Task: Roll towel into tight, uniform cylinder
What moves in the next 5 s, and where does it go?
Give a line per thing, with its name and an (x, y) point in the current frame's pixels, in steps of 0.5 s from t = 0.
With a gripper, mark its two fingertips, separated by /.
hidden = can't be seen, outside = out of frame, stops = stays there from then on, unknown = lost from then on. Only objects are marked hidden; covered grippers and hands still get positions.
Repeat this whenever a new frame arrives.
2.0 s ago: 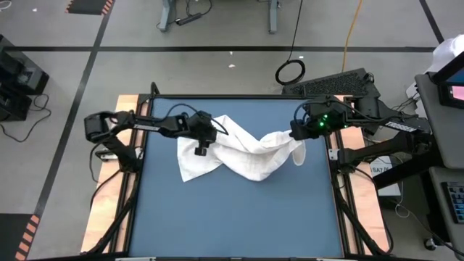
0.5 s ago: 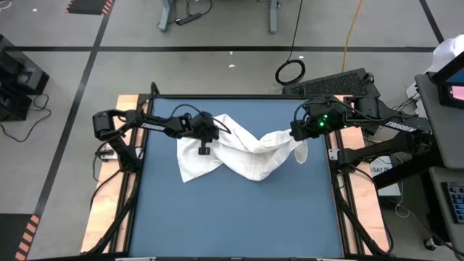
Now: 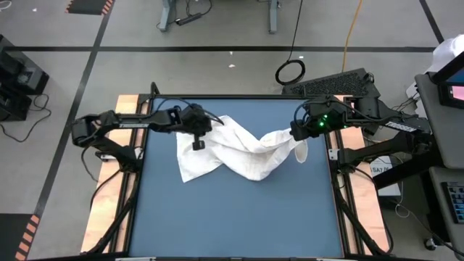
white towel: (239, 150) (241, 153) (241, 153) (241, 153) (240, 153) (238, 153) (238, 153) (238, 154) (237, 154) (235, 149) (236, 134)
robot's left gripper: (210, 130)/(210, 130) (192, 153)/(192, 153) (188, 151)/(189, 157) (203, 148)/(203, 157) (206, 145)/(208, 154) (208, 146)/(210, 153) (206, 150)/(208, 157) (203, 153)/(203, 153) (185, 153)/(185, 154) (176, 109)/(176, 110) (176, 88)/(176, 89)
robot's right gripper: (291, 133)/(291, 133) (291, 131)/(291, 131) (291, 130)/(291, 130) (290, 129)/(290, 129) (284, 131)/(284, 131) (281, 130)/(281, 130) (281, 130)/(281, 130) (281, 131)/(281, 131) (281, 136)/(281, 136) (301, 141)/(301, 141) (316, 107)/(316, 107)

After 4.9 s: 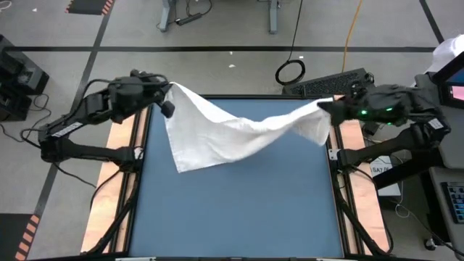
white towel: (233, 130) (246, 146) (226, 161) (232, 155) (228, 155) (224, 155) (221, 155) (222, 157) (224, 159) stops
robot's left gripper: (172, 83)/(172, 83) (183, 122)/(183, 123) (182, 107)/(182, 108) (197, 126)/(197, 127) (179, 104)/(179, 104) (187, 100)/(187, 100) (180, 119)/(180, 120) (176, 140)/(176, 140) (172, 147)/(172, 148) (169, 143)/(169, 143) (170, 142)/(170, 143)
robot's right gripper: (317, 105)/(317, 105) (306, 153)/(306, 153) (309, 127)/(309, 127) (302, 150)/(302, 150) (291, 172)/(291, 172) (292, 166)/(292, 166) (295, 166)/(295, 166) (291, 181)/(292, 180) (295, 200)/(302, 196) (298, 171)/(306, 167) (284, 176)/(291, 177)

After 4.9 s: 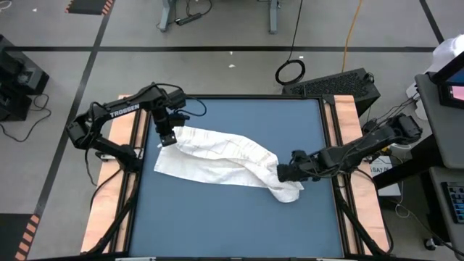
robot's left gripper: (170, 142)/(170, 143) (167, 143)/(167, 144) (166, 136)/(166, 137) (168, 135)/(168, 136) (169, 135)/(169, 135) (166, 135)/(166, 136) (166, 126)/(167, 126) stops
robot's right gripper: (283, 177)/(290, 177) (285, 181)/(285, 180) (298, 170)/(298, 170) (292, 168)/(298, 168) (287, 169)/(289, 169) (297, 150)/(297, 150) (309, 136)/(309, 136) (311, 141)/(312, 141) (306, 160)/(312, 159) (301, 178)/(309, 177) (302, 183)/(308, 183)

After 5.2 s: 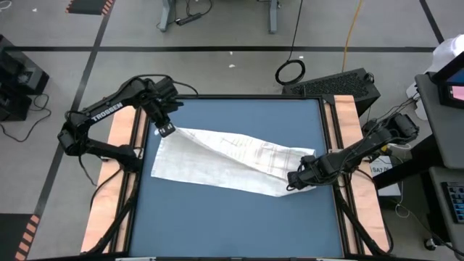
white towel: (232, 161) (231, 161) (231, 162) (231, 162) (230, 162) (228, 160) (223, 154) (219, 148) stops
robot's left gripper: (166, 126)/(166, 126) (166, 123)/(167, 124) (168, 128)/(168, 128) (169, 134)/(169, 134) (170, 131)/(170, 131) (165, 118)/(165, 118) (162, 108)/(163, 109) (167, 99)/(167, 100) (163, 95)/(164, 96) stops
robot's right gripper: (301, 182)/(307, 182) (298, 183)/(298, 183) (305, 190)/(305, 190) (315, 185)/(321, 184) (311, 179)/(315, 180) (304, 170)/(304, 170) (292, 157)/(292, 157) (294, 141)/(295, 141) (296, 148)/(302, 147) (304, 159)/(310, 159) (292, 171)/(292, 171)

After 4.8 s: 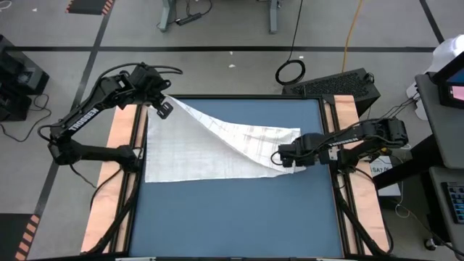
white towel: (219, 146) (213, 149) (214, 148) (218, 151) (218, 152) (218, 152) (218, 152) (218, 152) (218, 153) (220, 156) (221, 158)
robot's left gripper: (164, 96)/(165, 96) (165, 97)/(165, 97) (168, 94)/(169, 94) (168, 94)/(169, 95) (172, 99)/(172, 99) (173, 105)/(173, 106) (171, 107)/(171, 107) (171, 107)/(171, 107) (171, 107)/(171, 107) (172, 100)/(172, 101) (164, 122)/(165, 122)
robot's right gripper: (302, 163)/(303, 163) (293, 180)/(293, 180) (303, 163)/(303, 163) (303, 177)/(309, 176) (288, 184)/(296, 184) (273, 160)/(280, 160) (259, 164)/(268, 163) (263, 168)/(268, 167) (284, 161)/(284, 161) (295, 133)/(295, 133) (305, 161)/(305, 161)

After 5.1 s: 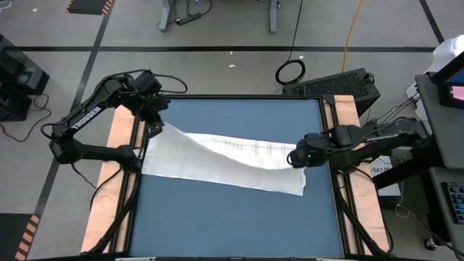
white towel: (221, 159) (221, 159) (221, 159) (223, 151) (225, 144) (225, 145) (225, 148) (224, 152) stops
robot's left gripper: (163, 124)/(163, 125) (167, 120)/(168, 120) (167, 121)/(167, 121) (167, 108)/(168, 109) (175, 74)/(175, 74) (173, 77)/(173, 77) (168, 102)/(168, 103) (169, 109)/(169, 110) (169, 118)/(169, 119) (167, 122)/(168, 123) (170, 126)/(170, 127)
robot's right gripper: (305, 165)/(305, 165) (299, 152)/(299, 152) (304, 169)/(304, 169) (302, 172)/(302, 172) (303, 123)/(303, 123) (305, 116)/(305, 116) (300, 137)/(300, 137) (299, 157)/(299, 157) (301, 168)/(301, 168) (299, 170)/(299, 170) (302, 177)/(302, 177)

